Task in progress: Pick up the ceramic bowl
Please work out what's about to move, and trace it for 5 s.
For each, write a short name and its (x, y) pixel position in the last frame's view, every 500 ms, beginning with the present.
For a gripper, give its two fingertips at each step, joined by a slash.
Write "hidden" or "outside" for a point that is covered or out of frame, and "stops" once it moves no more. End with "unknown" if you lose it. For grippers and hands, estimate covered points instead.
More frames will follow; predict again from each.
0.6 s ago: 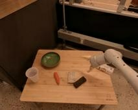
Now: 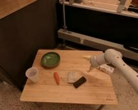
robot's right gripper: (87, 70)/(81, 58) (87, 70)/(81, 58) (87, 70)/(81, 58) (82, 68)/(75, 56) (78, 66)/(71, 54) (73, 65)/(65, 54) (68, 62)/(60, 52) (67, 62)/(58, 52) (65, 62)/(57, 52) (63, 61)/(56, 52) (63, 62)/(55, 53)

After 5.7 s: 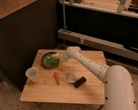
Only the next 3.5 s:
green ceramic bowl: (51, 60) (51, 60) (50, 59) (50, 59) (50, 59) (50, 59) (52, 54) (52, 47)
robot's right gripper: (60, 65)/(52, 57) (58, 65)/(52, 59) (58, 65)/(52, 60) (58, 66)/(52, 61) (56, 65)/(54, 63) (55, 64)/(55, 64) (56, 61)/(56, 60) (56, 54)/(56, 53)

